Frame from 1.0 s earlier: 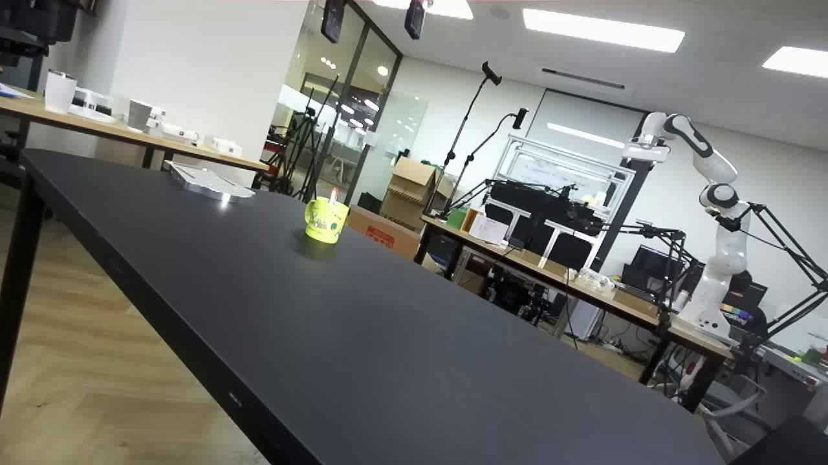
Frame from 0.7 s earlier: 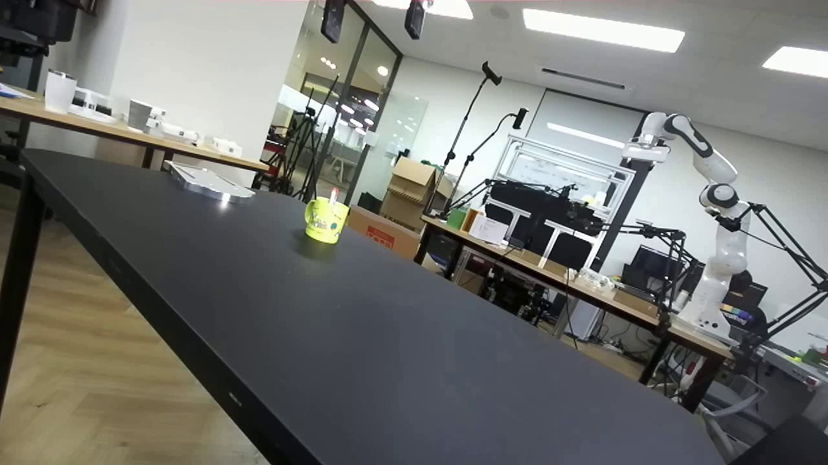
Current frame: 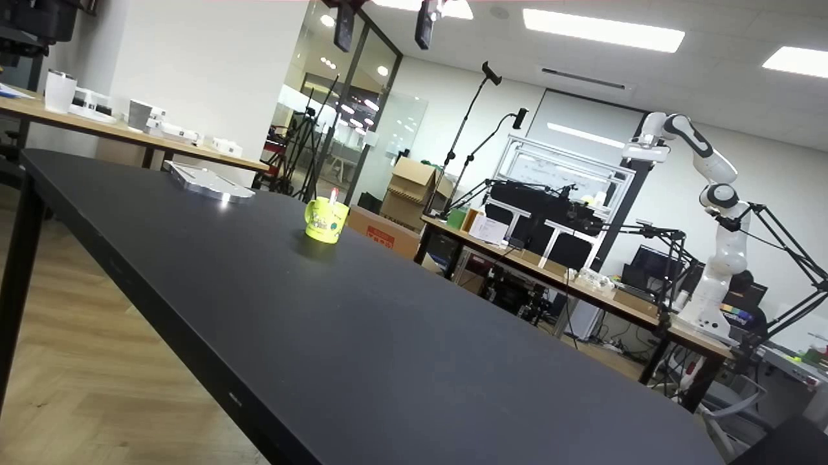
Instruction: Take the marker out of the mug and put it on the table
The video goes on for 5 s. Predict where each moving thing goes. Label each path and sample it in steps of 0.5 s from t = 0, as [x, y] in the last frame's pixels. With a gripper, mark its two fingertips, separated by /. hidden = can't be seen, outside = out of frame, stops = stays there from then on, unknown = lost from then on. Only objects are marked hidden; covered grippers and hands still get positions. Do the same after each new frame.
gripper: [421, 45]/[348, 48] [421, 100]/[368, 91] [386, 106]/[343, 93] [388, 109]/[345, 96] [371, 135]/[331, 121] [366, 155]/[328, 146] [364, 159]/[328, 152] [366, 165]/[330, 158] [355, 184]/[319, 174] [353, 182]/[319, 177] [356, 184]/[325, 183]

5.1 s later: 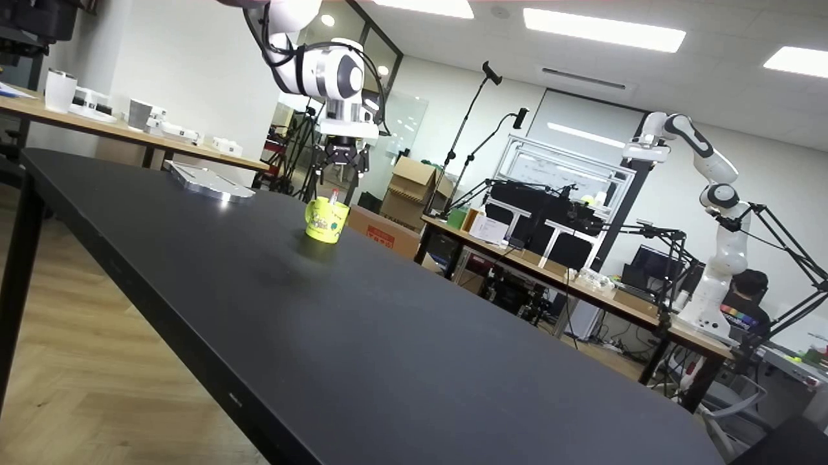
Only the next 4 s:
white marker with red cap: [329, 213] [329, 213] [329, 213] [328, 213] [327, 207] [338, 181] [356, 168] [364, 213] [344, 259]
gripper: [355, 185]/[324, 183] [349, 190]/[317, 184] [350, 194]/[319, 187] [339, 200]/[321, 196] [334, 198]/[327, 196] [345, 174]/[338, 172] [363, 160]/[356, 158] [373, 208]/[365, 205] [348, 267]/[340, 264]

